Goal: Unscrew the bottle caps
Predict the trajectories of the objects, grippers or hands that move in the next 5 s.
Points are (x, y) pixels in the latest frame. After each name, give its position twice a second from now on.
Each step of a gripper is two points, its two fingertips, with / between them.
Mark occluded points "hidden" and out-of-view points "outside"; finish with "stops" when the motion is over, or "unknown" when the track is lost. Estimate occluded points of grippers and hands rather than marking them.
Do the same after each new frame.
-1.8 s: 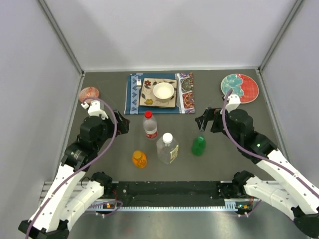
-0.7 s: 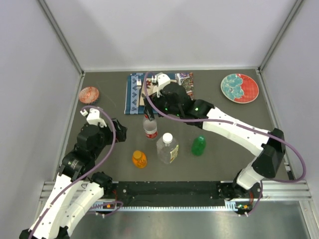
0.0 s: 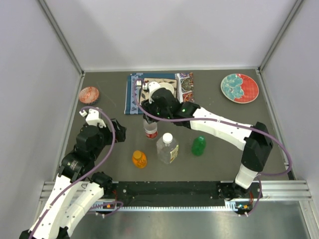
clear bottle with red label: (150, 127) (153, 124) (155, 120) (156, 118) (156, 117) (157, 117) (159, 115) (159, 112) (159, 112) (161, 117) (163, 125)
red bottle cap: hidden hidden hidden hidden (176, 91) (176, 91) (175, 90) (173, 89) (173, 88) (175, 92) (178, 98)
robot's left gripper: (108, 130)/(125, 128) (110, 127)/(127, 124) (128, 97)/(144, 100) (153, 101)/(158, 116) (159, 106)/(162, 121) (164, 114)/(165, 127) (164, 117)/(166, 126) (162, 112)/(167, 121) (161, 111)/(169, 120) (163, 113)/(169, 122) (171, 126)/(172, 136)
robot's right gripper: (144, 117)/(151, 113) (152, 108)/(157, 105) (170, 92)/(175, 92) (169, 95)/(172, 94) (170, 94)/(172, 92) (170, 95)/(172, 93) (171, 95)/(179, 89) (178, 84)/(188, 82) (169, 86)/(175, 85) (172, 87)/(175, 86) (174, 98)/(176, 95)

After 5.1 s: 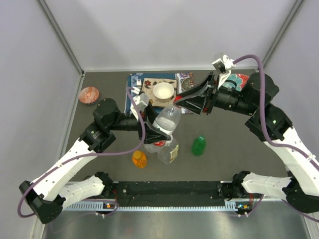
clear bottle with red label: (163, 127) (162, 135) (163, 135) (162, 124) (160, 109) (160, 106) (161, 107) (162, 110) (166, 123) (167, 138) (167, 136)
red bottle cap: (178, 100) (183, 115) (185, 116) (181, 103) (175, 85) (174, 82) (175, 83) (176, 85) (181, 96) (190, 116) (193, 115)
robot's left gripper: (172, 127)/(171, 138) (172, 137)/(166, 147) (170, 143)/(163, 152) (171, 119)/(171, 130) (160, 103)/(168, 112) (159, 104)/(168, 112) (160, 104)/(169, 113) (161, 106)/(169, 114) (173, 124)/(174, 134) (173, 142)/(168, 151) (173, 143)/(168, 152)
robot's right gripper: (175, 101)/(177, 97) (182, 118)/(181, 111) (183, 127)/(181, 119) (187, 100)/(196, 84) (189, 74)/(200, 72) (173, 78)/(183, 78) (173, 78)/(181, 78) (172, 81)/(176, 81) (177, 97)/(179, 92) (184, 123)/(182, 115) (186, 126)/(184, 118)

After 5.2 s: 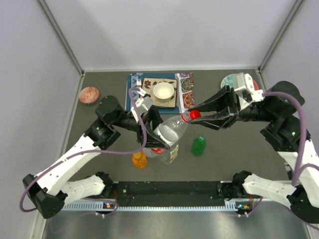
clear bottle with red label: (167, 135) (158, 125) (145, 118) (146, 121) (147, 122) (149, 122) (155, 120) (159, 119) (162, 119) (164, 119) (185, 98)
red bottle cap: (195, 115) (206, 107) hidden (217, 127) (218, 122) stops
robot's left gripper: (174, 137)/(170, 146) (170, 125)/(169, 135) (151, 115)/(155, 127) (151, 119)/(155, 130) (152, 120)/(156, 131) (154, 120)/(158, 131) (159, 119)/(163, 129) (164, 116)/(168, 126) (167, 118)/(171, 128) (168, 118)/(172, 128) (157, 105)/(167, 123)
robot's right gripper: (189, 119)/(188, 111) (211, 80)/(216, 77) (215, 125)/(219, 126) (215, 125)/(220, 127) (215, 120)/(220, 121) (211, 118)/(223, 122) (194, 79)/(210, 81) (180, 94)/(189, 86) (169, 99)/(178, 92) (172, 97)/(174, 95) (186, 82)/(190, 80)

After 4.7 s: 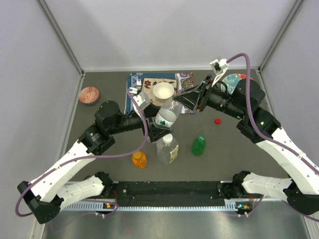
clear bottle with red label: (165, 118) (201, 80) (213, 101) (217, 96) stops
robot's left gripper: (166, 112)/(173, 129) (136, 101)/(150, 117) (122, 114)/(139, 121) (120, 117)/(137, 123) (123, 116)/(140, 123) (123, 117)/(140, 123) (124, 118)/(141, 124) (124, 118)/(141, 125) (124, 118)/(141, 125) (124, 117)/(141, 123) (120, 118)/(138, 122)
robot's right gripper: (174, 96)/(177, 94) (213, 62)/(219, 62) (218, 82)/(223, 83) (220, 79)/(225, 80) (219, 79)/(225, 80) (216, 81)/(226, 83) (214, 82)/(227, 84) (213, 81)/(228, 83) (217, 74)/(233, 78) (173, 108)/(187, 100) (161, 134)/(173, 124)

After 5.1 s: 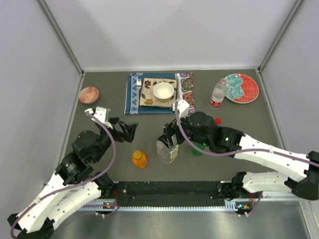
large clear bottle with white cap: (167, 149) (167, 148) (170, 141) (175, 119) (172, 137) (168, 135) (165, 132) (168, 126) (171, 118) (169, 113) (167, 111)
robot's left gripper: (119, 118)/(137, 122) (119, 119)/(137, 124) (121, 119)/(138, 124) (139, 105)/(152, 115) (158, 111)/(158, 127) (162, 125)/(161, 143) (167, 129)/(166, 145) (168, 127)/(169, 142) (162, 116)/(173, 130) (156, 112)/(171, 125) (154, 110)/(169, 122)
robot's right gripper: (159, 137)/(171, 127) (164, 138)/(171, 132) (169, 130)/(175, 126) (187, 104)/(192, 99) (187, 123)/(187, 116) (181, 117)/(181, 110) (179, 112)/(178, 105) (179, 114)/(180, 101) (186, 83)/(196, 80) (177, 87)/(188, 87) (179, 88)/(185, 89)

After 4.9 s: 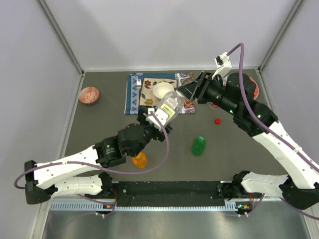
large clear bottle with white cap: (167, 111) (166, 113) (167, 123) (168, 123) (167, 114) (166, 110) (165, 110) (169, 124) (172, 134) (174, 135) (171, 118)
robot's left gripper: (154, 110)/(169, 122) (154, 112)/(169, 124) (162, 122)/(168, 138) (165, 120)/(169, 136) (161, 112)/(170, 128) (157, 108)/(169, 123) (157, 110)/(168, 124) (168, 118)/(171, 134) (176, 135)/(167, 149) (175, 141)/(165, 153) (167, 115)/(173, 130)
robot's right gripper: (179, 88)/(185, 89) (178, 90)/(183, 90) (176, 101)/(178, 96) (181, 109)/(186, 92) (178, 86)/(187, 80) (174, 89)/(183, 86) (176, 90)/(180, 89) (182, 101)/(184, 96) (187, 126)/(184, 116) (189, 136)/(183, 122) (189, 97)/(196, 79)

